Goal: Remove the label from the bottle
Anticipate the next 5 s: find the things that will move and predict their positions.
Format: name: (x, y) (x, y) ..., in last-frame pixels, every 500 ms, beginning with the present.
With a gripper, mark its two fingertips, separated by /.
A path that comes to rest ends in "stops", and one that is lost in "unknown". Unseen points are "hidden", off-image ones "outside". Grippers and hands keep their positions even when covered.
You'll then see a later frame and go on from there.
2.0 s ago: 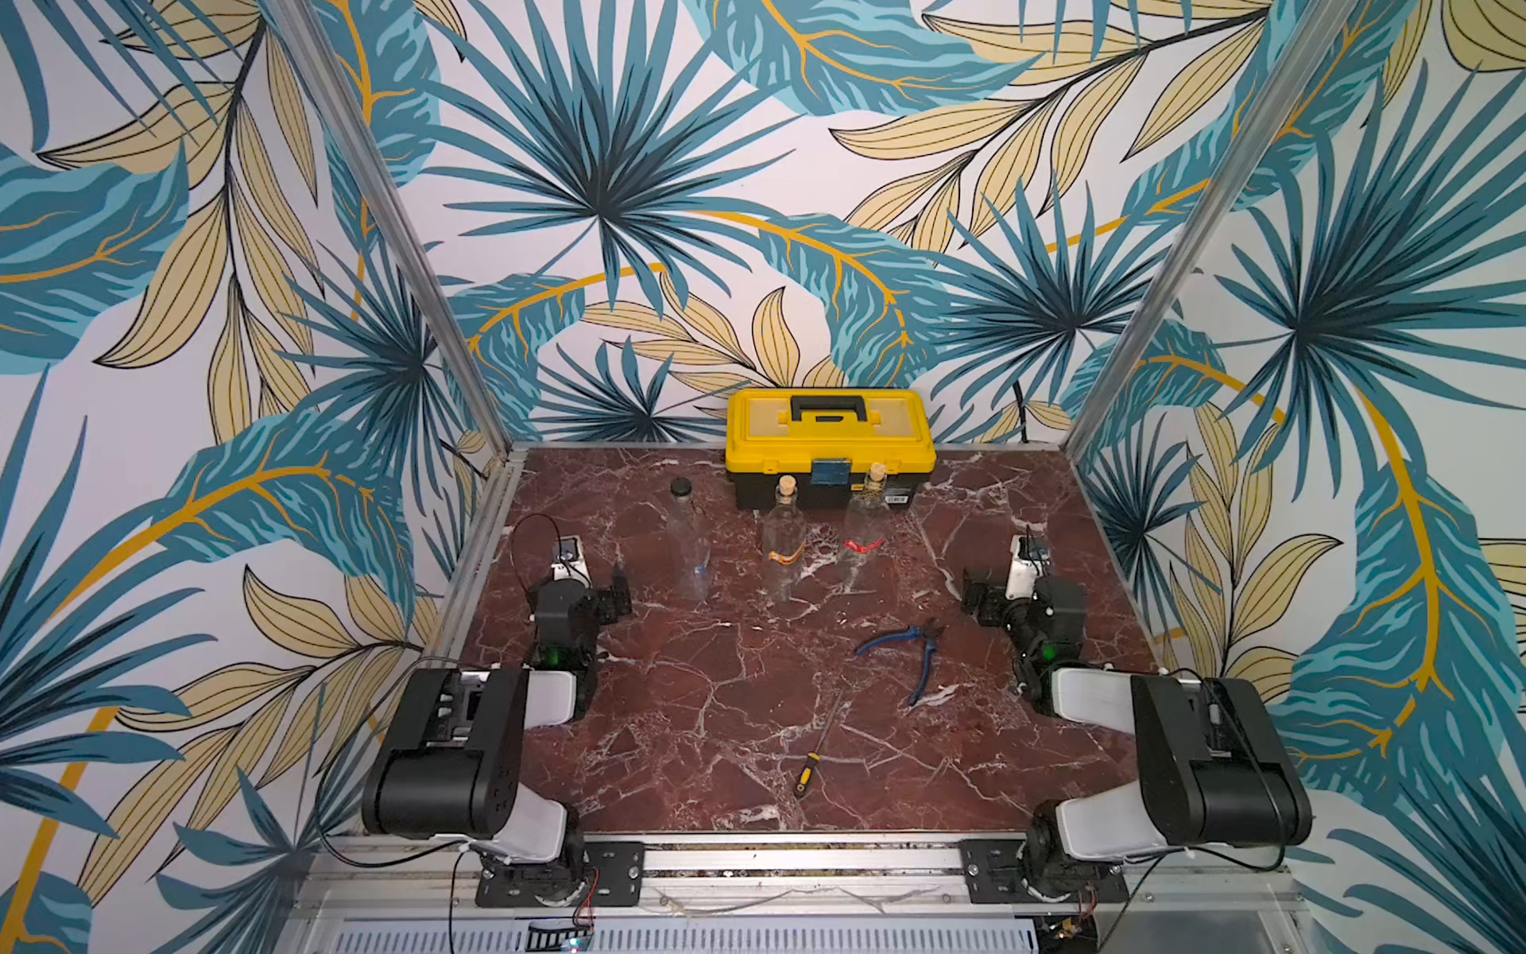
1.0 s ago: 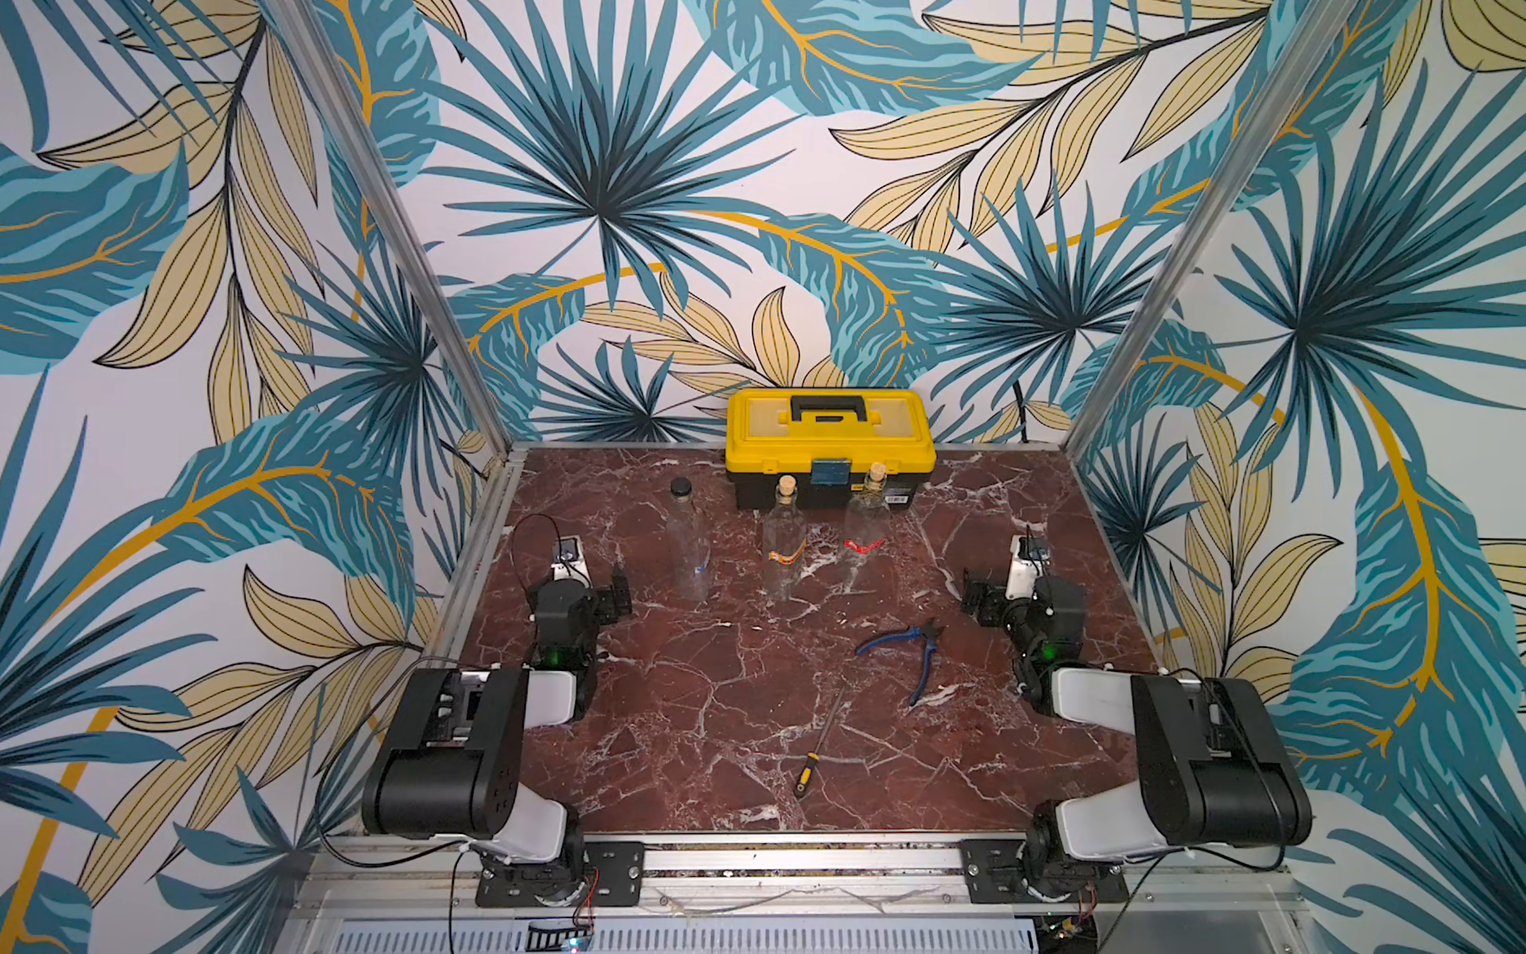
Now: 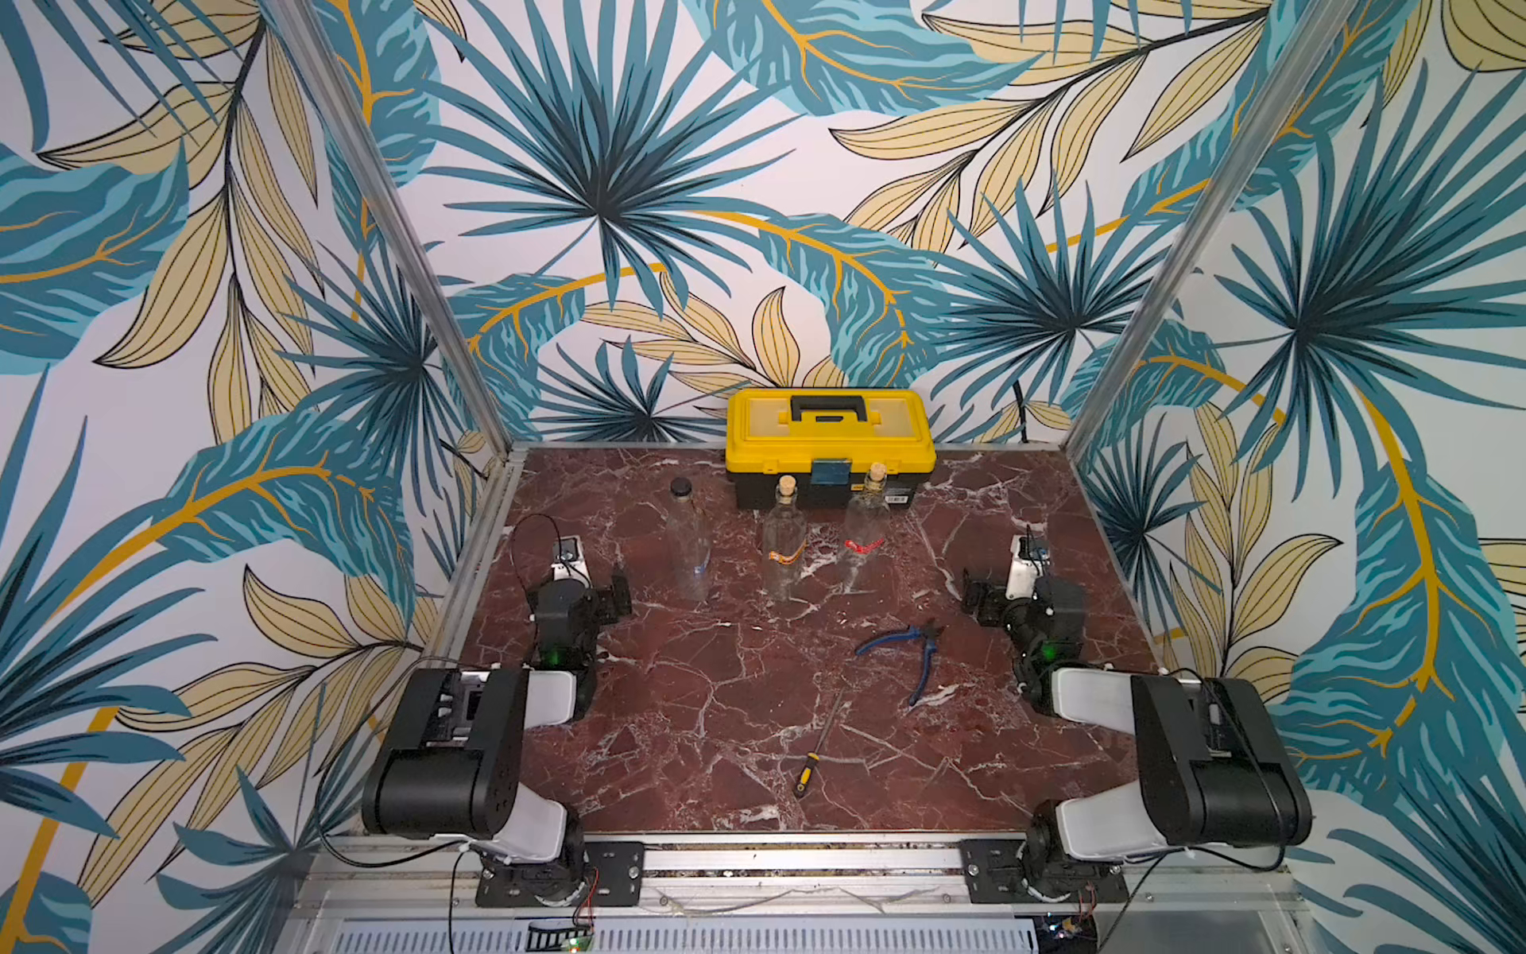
left gripper: (627, 606)/(620, 570) (624, 597)/(615, 558) (621, 587)/(611, 545) (628, 557)/(618, 509) (650, 528)/(652, 474) (692, 510)/(706, 461) (697, 510)/(708, 466) (700, 516)/(710, 472) (699, 521)/(708, 476) stops
right gripper: (966, 606)/(968, 575) (979, 582)/(987, 551) (983, 568)/(993, 537) (969, 558)/(981, 532) (955, 558)/(965, 531) (949, 556)/(961, 529) stops

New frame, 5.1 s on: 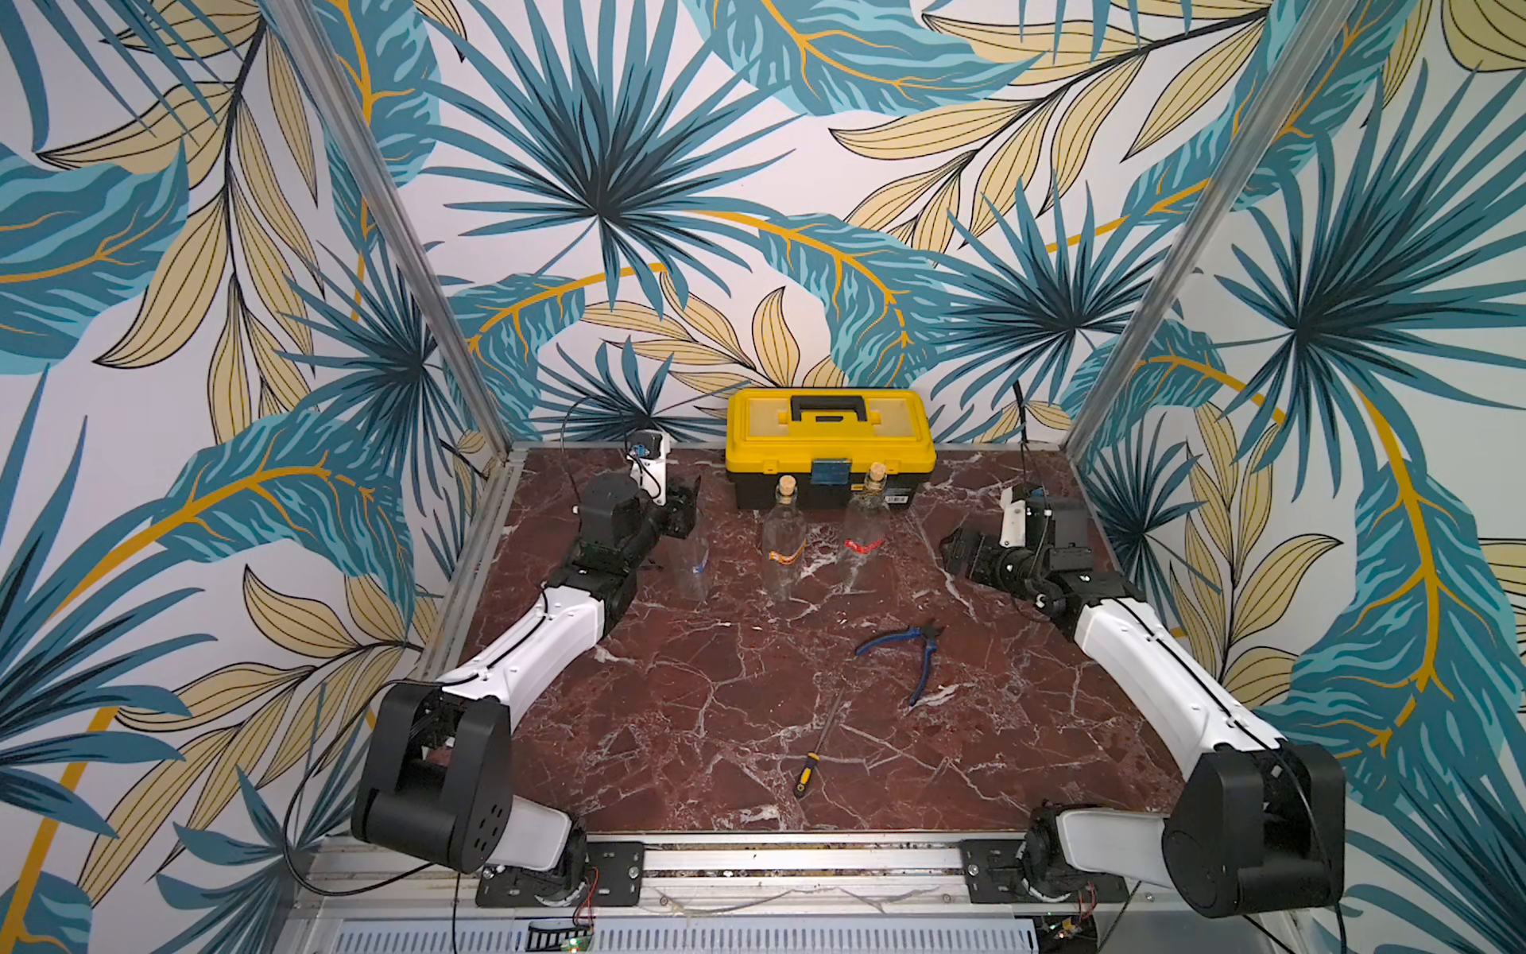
clear bottle with black cap: (689, 546) (690, 548) (693, 560) (704, 597) (724, 638) (731, 654) stops
small blue and white label: (701, 565) (699, 566) (702, 577) (715, 614) (736, 652) (743, 666) (748, 665) (755, 661) (756, 663) (756, 663) hidden
left gripper: (691, 525)/(699, 479) (686, 522)/(691, 483) (682, 526)/(689, 493) (688, 549)/(695, 516) (706, 580)/(713, 549) (705, 595)/(716, 570) stops
right gripper: (939, 558)/(951, 534) (938, 558)/(949, 534) (931, 560)/(940, 536) (906, 574)/(904, 551) (867, 605)/(858, 584) (851, 628)/(838, 606) (829, 647)/(815, 626) (796, 669)/(782, 647) (767, 684)/(753, 667) (759, 711)/(744, 695) (753, 698)/(741, 682)

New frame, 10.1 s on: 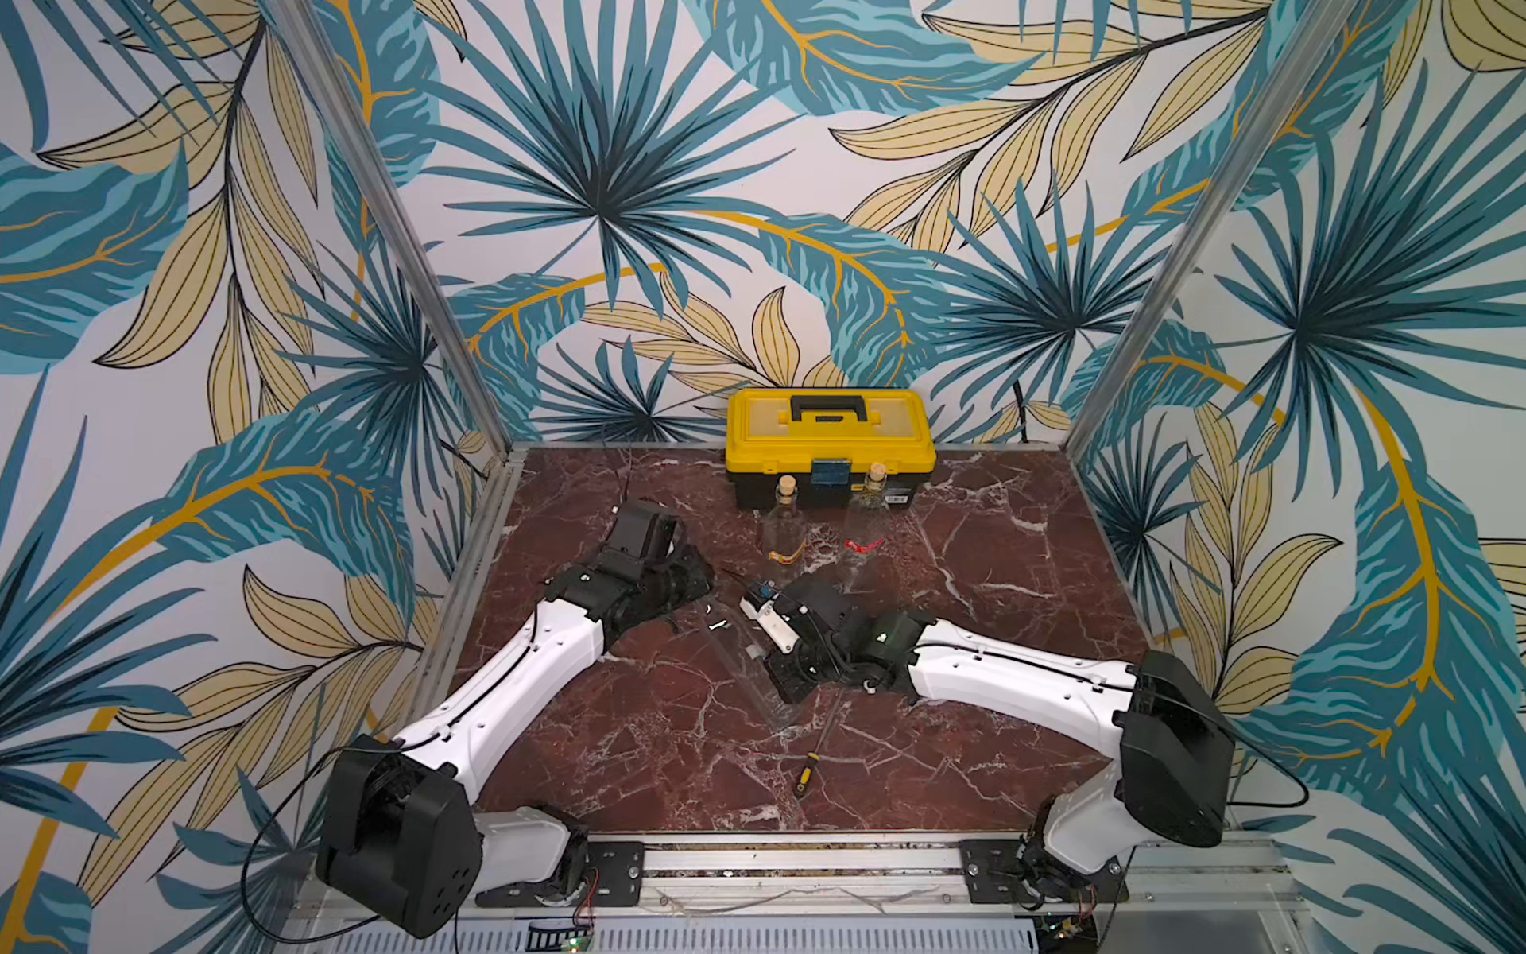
small blue and white label: (754, 651) (751, 653) (741, 669) (731, 687) (735, 677) (738, 664) (737, 663) stops

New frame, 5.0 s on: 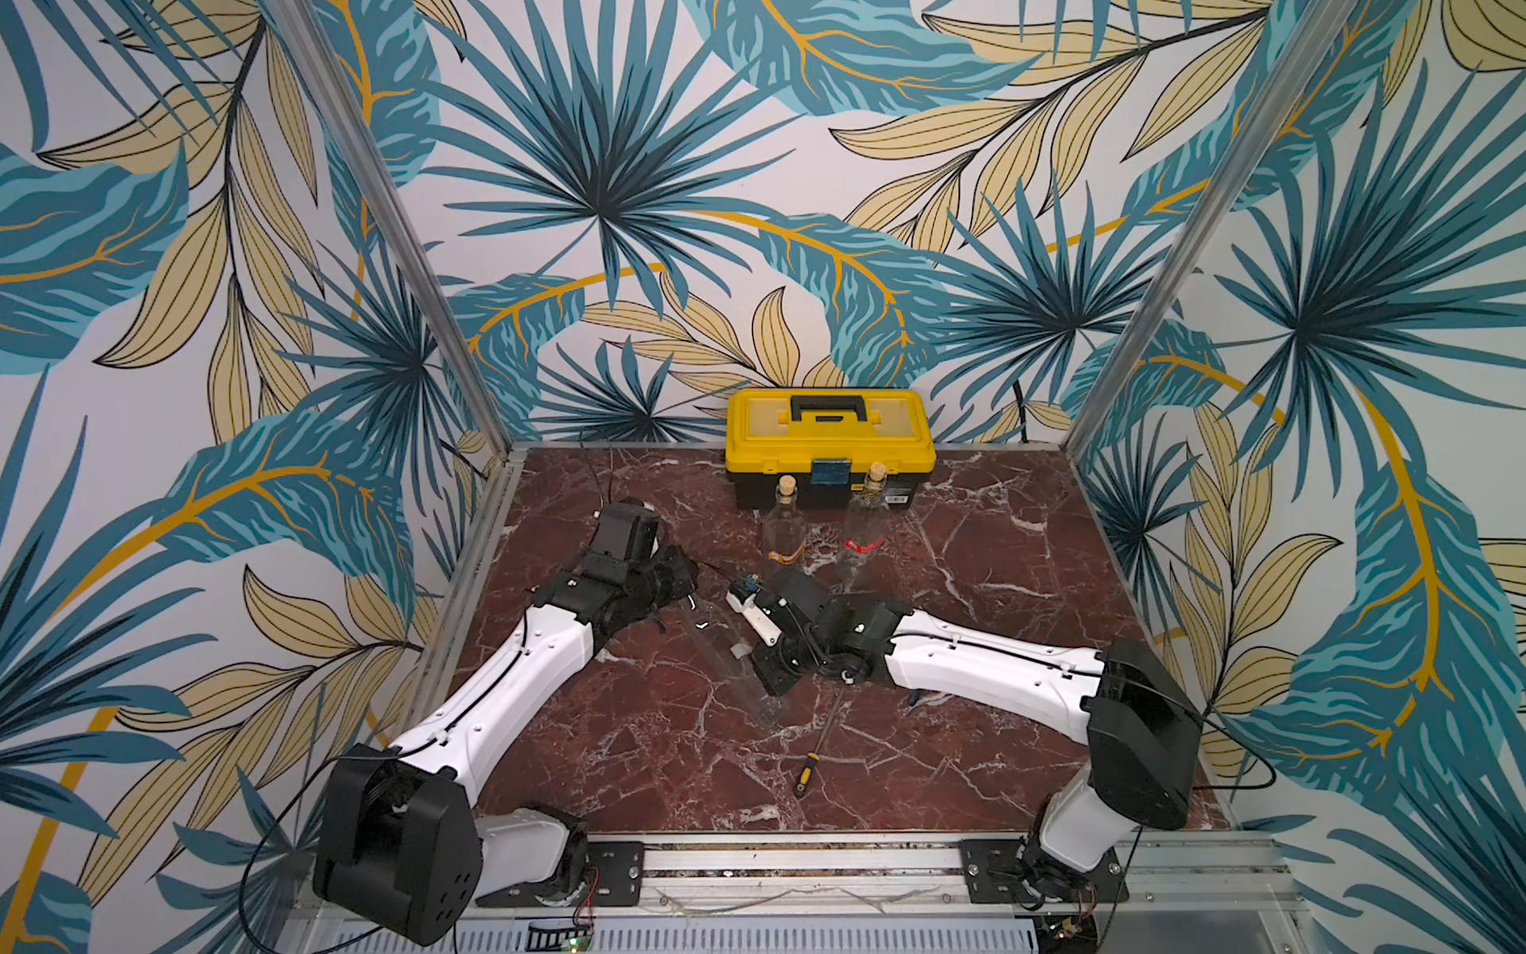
clear bottle with black cap: (727, 656) (730, 653) (732, 653) (732, 655) (732, 660) (732, 669) (732, 679) (732, 687) stops
small blue and white label: (739, 651) (741, 649) (741, 649) (741, 649) (741, 653) (741, 664) (741, 675) stops
left gripper: (684, 599)/(699, 580) (690, 596)/(702, 574) (693, 594)/(705, 571) (697, 594)/(708, 569) (700, 597)/(712, 571) (702, 606)/(715, 579) (704, 615)/(718, 587) (705, 623)/(720, 593) (703, 629)/(719, 596) stops

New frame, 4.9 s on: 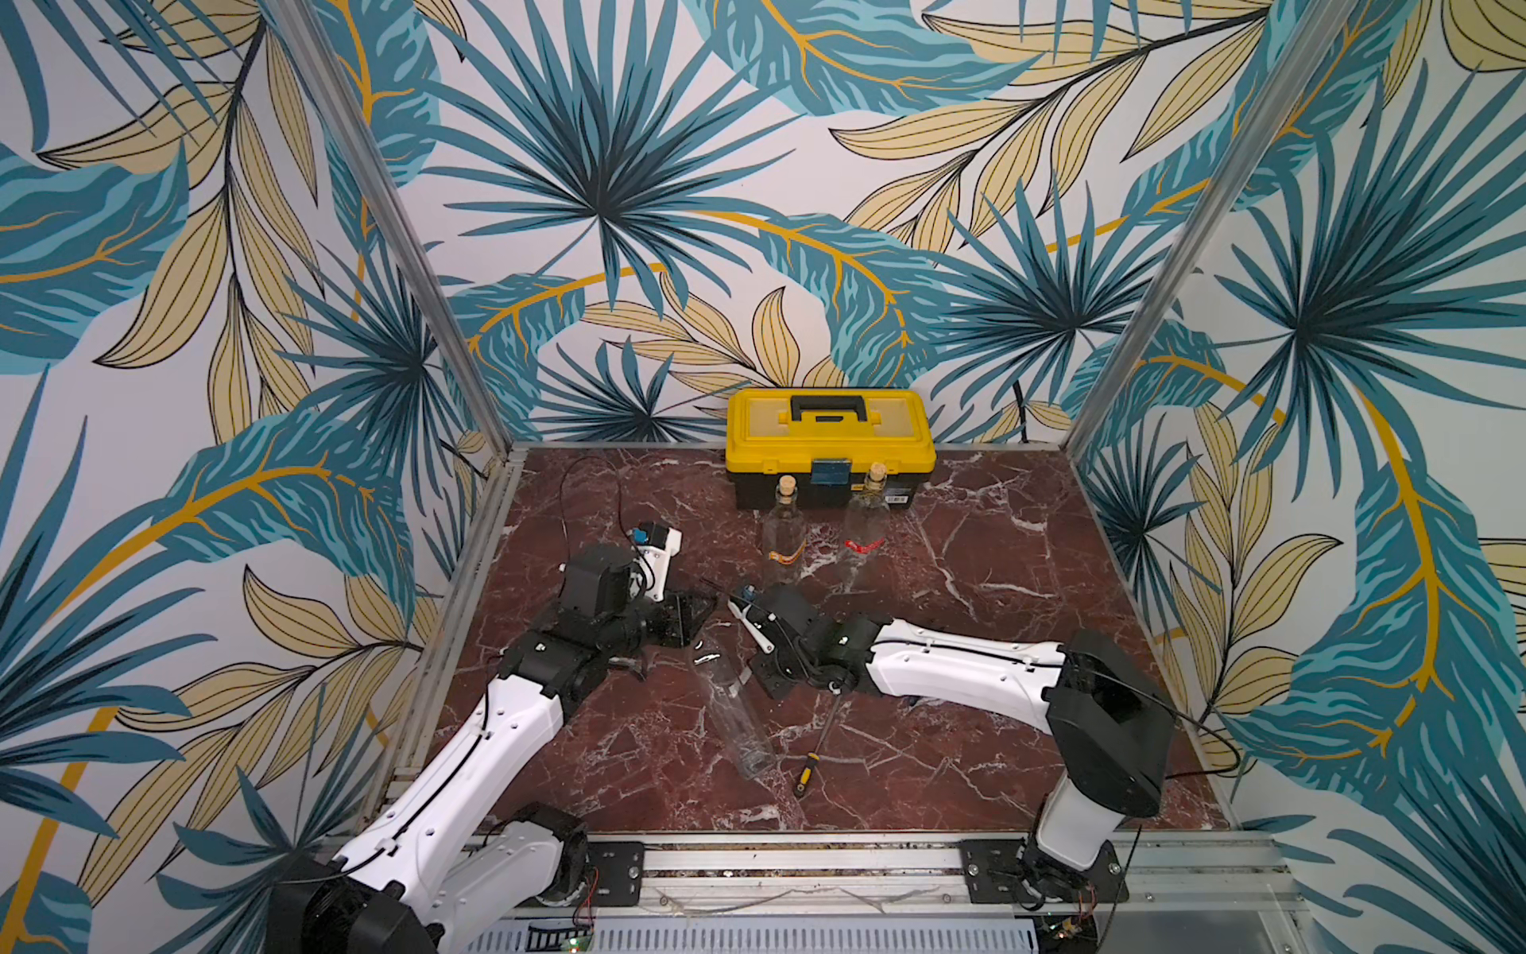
clear bottle with black cap: (727, 696) (727, 694) (728, 690) (727, 686) (709, 646) (691, 615) (673, 590) (664, 576) (661, 573) (658, 565) (658, 546)
small blue and white label: (737, 682) (737, 682) (737, 679) (744, 670) (766, 637) (800, 623) (816, 618) stops
left gripper: (696, 637)/(715, 603) (696, 637)/(713, 603) (696, 637)/(718, 603) (696, 635)/(717, 599) (681, 606)/(696, 566) (670, 577)/(679, 540) (663, 556)/(670, 525) (660, 546)/(670, 518) (658, 542)/(670, 513) (658, 532)/(670, 506) (653, 513)/(665, 489)
right gripper: (758, 684)/(746, 665) (756, 682)/(744, 665) (754, 679)/(742, 663) (757, 674)/(747, 657) (785, 649)/(775, 634) (818, 635)/(810, 620) (835, 630)/(828, 615) stops

